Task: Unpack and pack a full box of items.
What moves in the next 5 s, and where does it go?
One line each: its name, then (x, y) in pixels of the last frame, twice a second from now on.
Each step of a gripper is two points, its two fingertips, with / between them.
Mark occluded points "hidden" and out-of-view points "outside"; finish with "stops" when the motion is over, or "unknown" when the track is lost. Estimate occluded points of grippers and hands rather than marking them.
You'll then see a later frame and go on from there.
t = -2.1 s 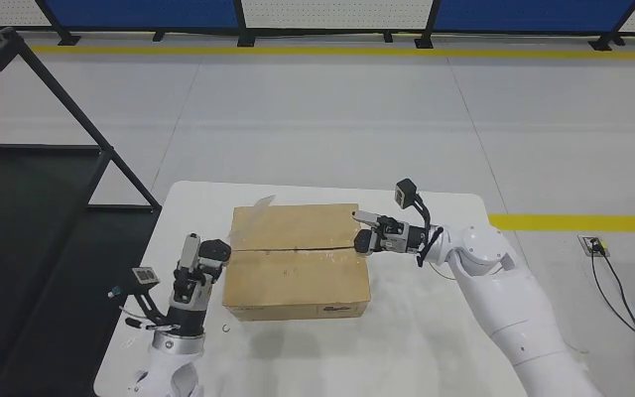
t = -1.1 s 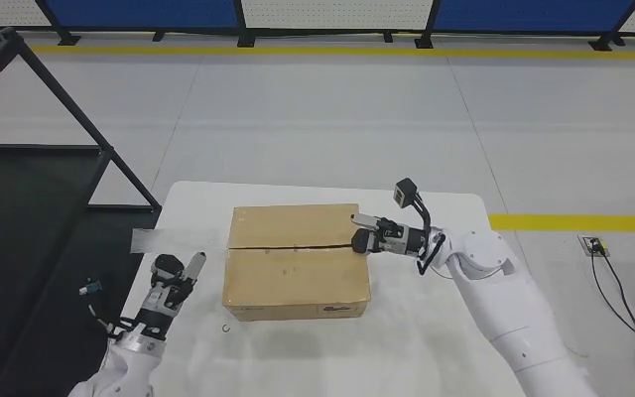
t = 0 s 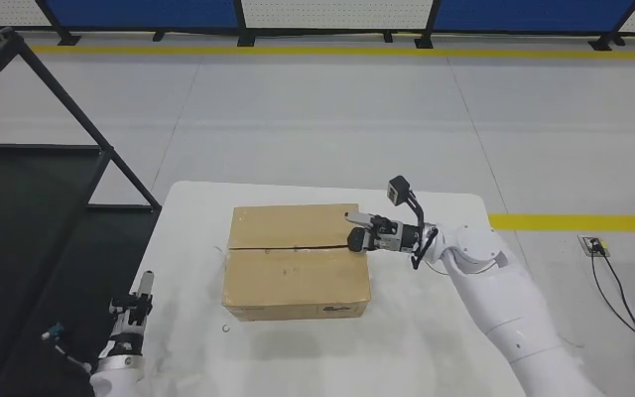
clear packing tape strip: (217, 275) (217, 275) (217, 275) (217, 275) (217, 275) (217, 274) (216, 269) (210, 265) (208, 262) (206, 259) (203, 256)
robot's left gripper: (124, 298)/(149, 271) (146, 255)/(197, 259) (156, 275)/(186, 262) (188, 293)/(201, 276) (182, 296)/(221, 285) (178, 286)/(234, 284) (151, 290)/(211, 276) (138, 293)/(196, 271) (138, 286)/(196, 261) (136, 286)/(191, 257) (139, 280)/(186, 245)
robot's right gripper: (347, 213)/(350, 239) (353, 216)/(354, 242) (354, 216)/(355, 242) (349, 214)/(352, 241) (350, 214)/(353, 241) (351, 216)/(352, 242) (349, 216)/(352, 243) (346, 216)/(349, 242) (337, 220)/(341, 245) stops

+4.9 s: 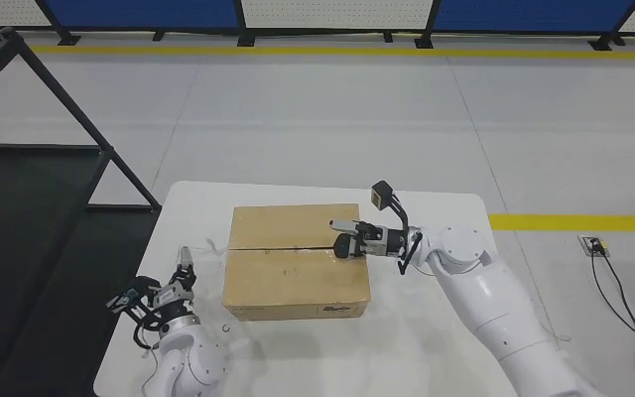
clear packing tape strip: (204, 256) (201, 253) (202, 248) (209, 242) (221, 235) (234, 231) (246, 230) (254, 228) (256, 227) (253, 226) (250, 225)
robot's left gripper: (140, 281)/(188, 246) (132, 275)/(176, 237) (134, 264)/(178, 227) (144, 250)/(194, 218) (167, 236)/(227, 213) (182, 229)/(247, 212) (201, 226)/(269, 215) (224, 225)/(293, 221) (238, 223)/(307, 222) (241, 221)/(310, 221) (228, 205)/(299, 201)
robot's right gripper: (332, 221)/(337, 246) (335, 222)/(339, 246) (338, 221)/(341, 246) (342, 218)/(343, 244) (344, 217)/(345, 243) (344, 217)/(345, 243) (345, 217)/(346, 244) (350, 215)/(349, 242) (361, 213)/(357, 240) (366, 214)/(360, 241) (367, 213)/(361, 241)

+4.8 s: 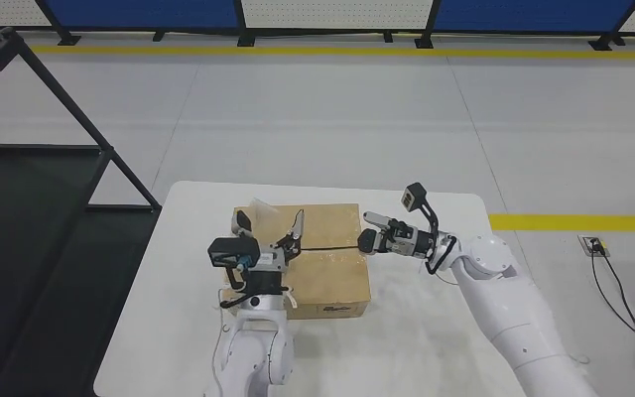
clear packing tape strip: (249, 225) (252, 224) (256, 223) (259, 222) (263, 229) (269, 242) (274, 251) stops
robot's left gripper: (234, 213)/(305, 211) (231, 198)/(295, 195) (254, 201)/(308, 215) (252, 195)/(304, 209) (247, 195)/(296, 203) (269, 206)/(314, 220) (272, 204)/(317, 216) (269, 203)/(314, 214) stops
robot's right gripper: (366, 213)/(360, 240) (369, 214)/(362, 240) (368, 213)/(362, 240) (366, 212)/(361, 240) (365, 212)/(360, 240) (364, 224)/(359, 244) (352, 247)/(352, 242) (359, 240)/(358, 229) (329, 260)/(357, 226) (299, 277)/(342, 232) (307, 252)/(314, 245)

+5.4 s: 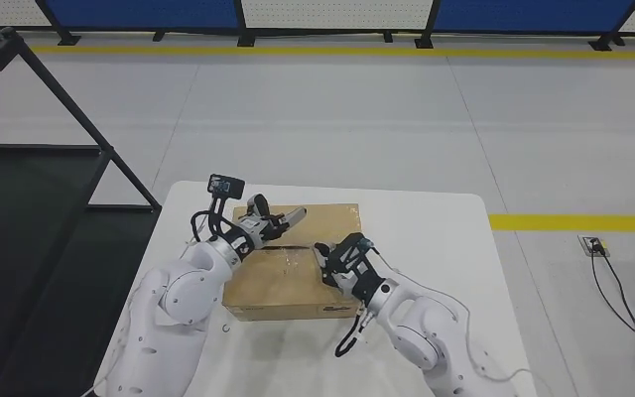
clear packing tape strip: (278, 252) (279, 251) (283, 244) (285, 243) (286, 241) (288, 239) stops
robot's left gripper: (262, 200)/(307, 211) (252, 192)/(295, 198) (215, 204)/(251, 206) (215, 221)/(246, 224) (219, 226)/(249, 228) (220, 227)/(250, 230) (214, 231)/(243, 235) (200, 239)/(225, 249) (190, 252)/(215, 264) (195, 252)/(221, 264) (196, 252)/(222, 265)
robot's right gripper: (312, 247)/(312, 246) (314, 245)/(315, 244) (318, 233)/(319, 233) (318, 222)/(319, 222) (299, 239)/(345, 205) (309, 241)/(360, 206) (334, 218)/(370, 209) (324, 217)/(368, 210) (320, 218)/(363, 215) (328, 217)/(356, 219) (333, 225)/(354, 231)

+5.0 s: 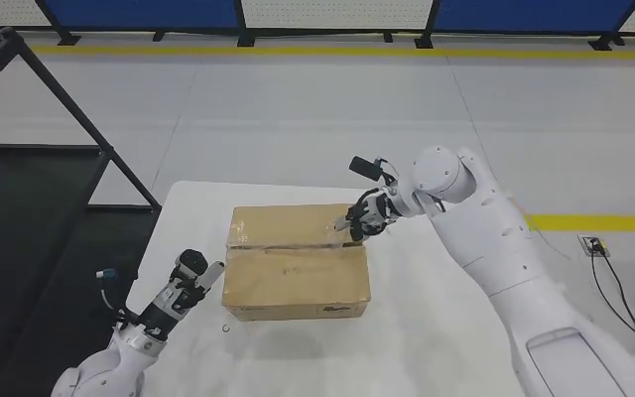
robot's left gripper: (196, 252)/(222, 265) (192, 251)/(217, 264) (192, 250)/(217, 262) (198, 248)/(223, 259) (197, 248)/(221, 257) (173, 244)/(181, 236) (171, 246)/(183, 238) (197, 231)/(215, 223) (211, 225)/(230, 217) (218, 223)/(238, 216) (223, 225)/(244, 217)
robot's right gripper: (333, 225)/(354, 231) (343, 232)/(343, 232) (326, 213)/(327, 213) (331, 209)/(331, 209) (339, 197)/(340, 197) (350, 200)/(351, 200) (350, 206)/(350, 206) (356, 217)/(357, 217) (357, 224)/(358, 224) (361, 228)/(361, 228) (357, 229)/(363, 230)

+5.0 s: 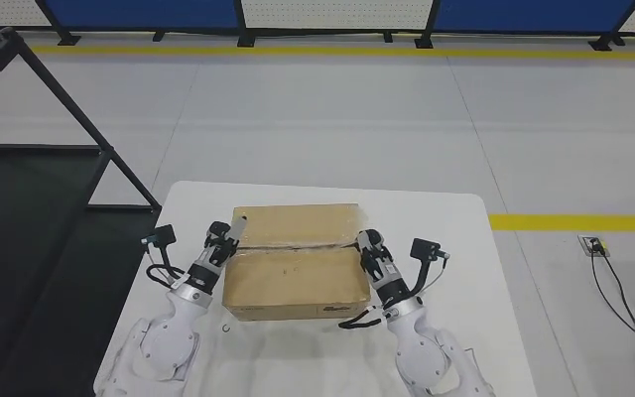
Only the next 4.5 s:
robot's right gripper: (357, 229)/(363, 230) (353, 233)/(383, 236) (328, 283)/(352, 250) (272, 291)/(312, 245) (262, 269)/(313, 229) (291, 237)/(350, 211) (345, 210)/(394, 201) (351, 215)/(394, 202) (330, 246)/(379, 207) (341, 255)/(387, 212)

